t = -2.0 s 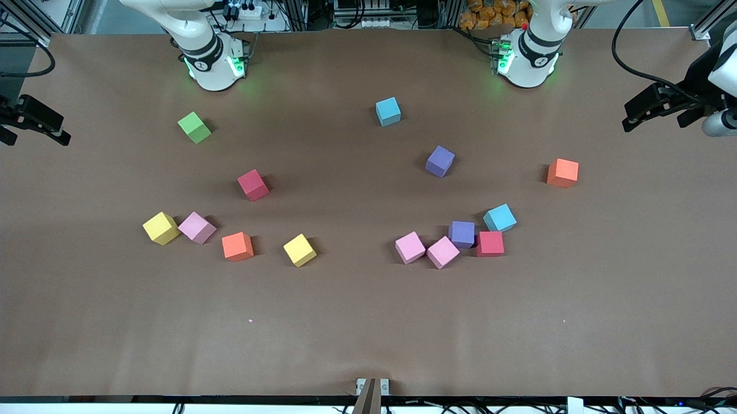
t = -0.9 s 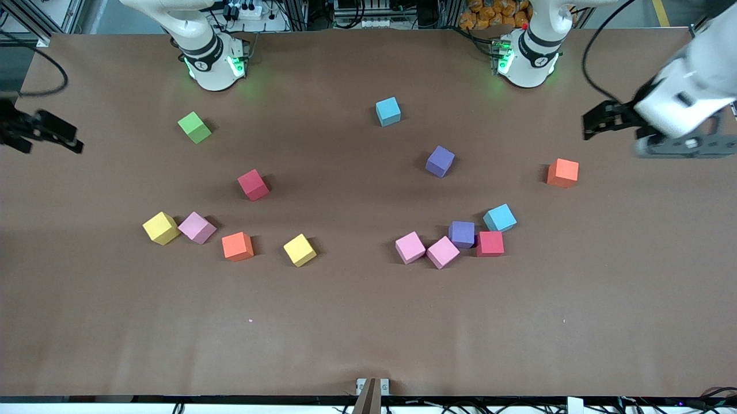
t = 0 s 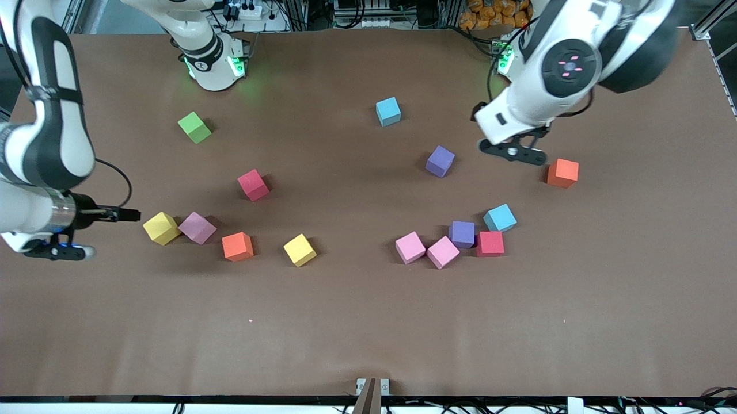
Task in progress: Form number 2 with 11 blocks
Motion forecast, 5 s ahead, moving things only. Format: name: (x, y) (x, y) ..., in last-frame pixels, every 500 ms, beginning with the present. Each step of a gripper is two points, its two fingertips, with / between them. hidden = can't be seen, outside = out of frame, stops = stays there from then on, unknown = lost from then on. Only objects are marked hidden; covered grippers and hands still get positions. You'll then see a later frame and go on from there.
robot's left gripper: (481, 125)/(519, 133) (438, 121)/(473, 127) (396, 112)/(427, 109) (376, 111)/(403, 102) (377, 116)/(403, 106) (378, 119)/(402, 110) (377, 118)/(393, 115) (372, 120)/(388, 119) (368, 129)/(384, 129) stops
robot's right gripper: (104, 213)/(138, 216) (120, 224)/(153, 223) (132, 231)/(162, 222) (137, 233)/(165, 219) (140, 235)/(168, 219) (144, 233)/(171, 217) (146, 233)/(172, 218) (151, 231)/(169, 221) (142, 228)/(158, 218) stops

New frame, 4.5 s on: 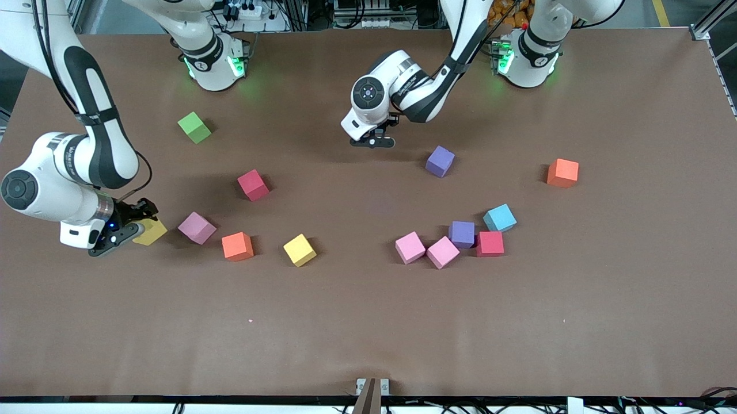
yellow block: (150, 230) (150, 230) (150, 230) (165, 225) (200, 214) (235, 203) (303, 159) (338, 122) (345, 119) (350, 120) (354, 122)
robot's left gripper: (368, 124)/(384, 125) (369, 125)/(385, 125) (360, 121)/(389, 121) (380, 128)/(413, 122) (419, 148)/(450, 138) (435, 166)/(457, 146) (437, 175)/(453, 152) (436, 174)/(452, 151) (432, 173)/(448, 150) (433, 173)/(447, 151) (428, 169)/(435, 152)
robot's right gripper: (137, 229)/(154, 218) (138, 229)/(155, 218) (138, 229)/(155, 218) (138, 229)/(155, 218) (154, 227)/(171, 215) (217, 208)/(230, 191) (293, 166)/(297, 147) (328, 131)/(329, 114) (339, 120)/(342, 105) (341, 128)/(343, 112) (345, 131)/(347, 116)

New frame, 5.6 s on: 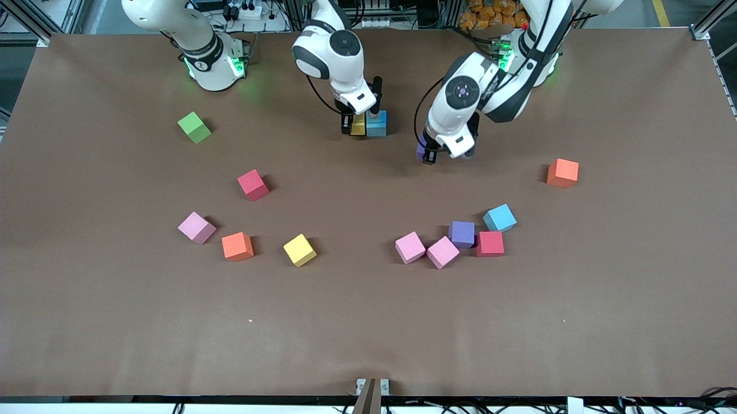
purple block: (427, 147) (417, 138) (407, 130) (401, 132) (396, 129) (396, 126) stops
robot's left gripper: (425, 159)/(428, 142) (419, 149)/(418, 132) (406, 143)/(405, 126) (401, 143)/(400, 127) (396, 139)/(395, 123) (396, 138)/(395, 122) (395, 136)/(394, 120) (395, 133)/(394, 118) (395, 133)/(394, 117) (393, 137)/(392, 112) (379, 127)/(380, 102)
robot's right gripper: (348, 132)/(349, 117) (350, 135)/(351, 120) (350, 138)/(353, 114) (348, 129)/(351, 105) (306, 154)/(317, 127) (232, 196)/(254, 171) (229, 192)/(254, 171) (237, 185)/(263, 168) (240, 183)/(266, 167) (242, 190)/(267, 175) (237, 192)/(263, 178)

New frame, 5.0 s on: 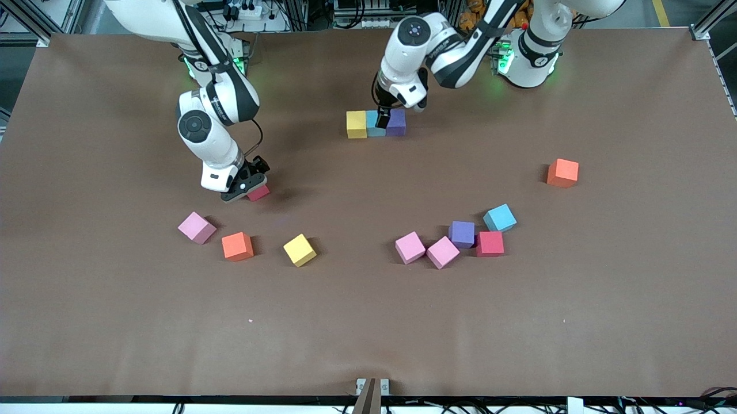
red block: (256, 187) (262, 189) (287, 182) (328, 166) (361, 154) (383, 148) (391, 143) (397, 139) stops
robot's left gripper: (378, 126)/(380, 101) (376, 132)/(387, 107) (388, 158)/(410, 139) (390, 204)/(413, 185) (400, 234)/(423, 213) (404, 252)/(426, 230) (404, 259)/(426, 237) (400, 259)/(421, 238) (401, 259)/(422, 238) (405, 258)/(419, 245) (405, 247)/(420, 237)
robot's right gripper: (237, 192)/(262, 178) (242, 192)/(259, 183) (273, 184)/(291, 177) (321, 159)/(340, 156) (351, 150)/(370, 150) (375, 144)/(393, 145) (387, 141)/(404, 141) (388, 136)/(406, 136) (386, 137)/(408, 136) (391, 132)/(419, 131) (361, 136)/(392, 133)

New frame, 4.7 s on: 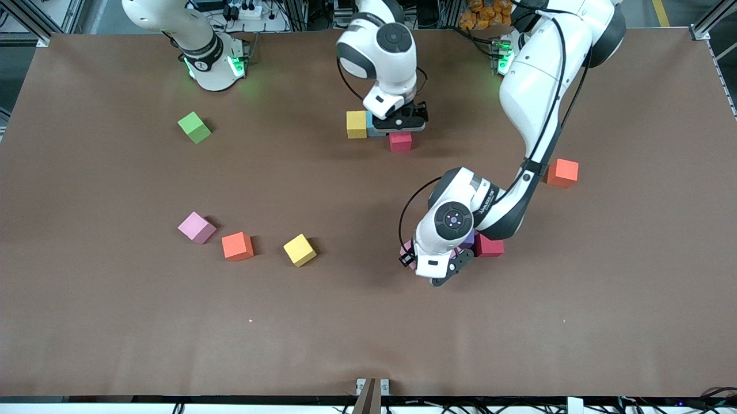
pink block: (413, 253) (405, 222) (403, 197) (407, 187) hidden hidden hidden hidden hidden hidden hidden
orange block: (237, 246) (237, 246) (237, 246) (237, 246) (237, 246) (237, 246) (237, 247) (230, 245) (230, 236) (241, 224) (252, 212)
robot's left gripper: (409, 258)/(422, 247) (399, 229)/(415, 221) (383, 192)/(400, 188) (395, 177)/(412, 173) (391, 175)/(407, 171) (391, 173)/(408, 170) (387, 168)/(404, 166) (390, 168)/(406, 165) stops
robot's right gripper: (385, 129)/(415, 127) (328, 155)/(360, 153) (242, 204)/(275, 201) (207, 238)/(240, 230) (213, 261)/(244, 250) (218, 256)/(248, 247) (222, 251)/(246, 244) (223, 250)/(241, 241) (212, 241)/(226, 227) (229, 236)/(237, 218) (252, 227)/(257, 209)

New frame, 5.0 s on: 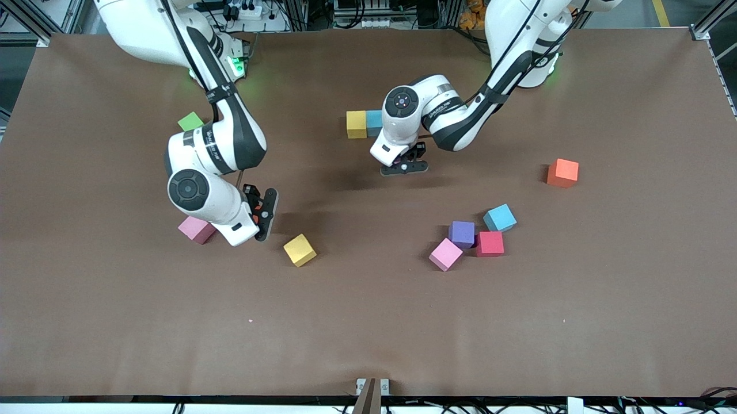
orange block: (252, 212) (252, 212) (250, 213) (254, 211) hidden (339, 171) (359, 162) (370, 161) (374, 163) stops
robot's left gripper: (391, 162)/(407, 160) (389, 161)/(408, 159) (383, 162)/(411, 158) (377, 165)/(408, 157) (424, 201)/(457, 189) (455, 229)/(490, 231) (452, 234)/(483, 250) (444, 243)/(472, 260) (435, 245)/(463, 263) stops
robot's right gripper: (253, 227)/(257, 209) (253, 227)/(258, 208) (251, 228)/(256, 210) (253, 229)/(257, 210) (285, 216)/(286, 198) (333, 183)/(333, 165) (360, 168)/(360, 152) (368, 168)/(369, 153) (373, 172)/(374, 156) (376, 169)/(376, 154) (379, 171)/(378, 148)

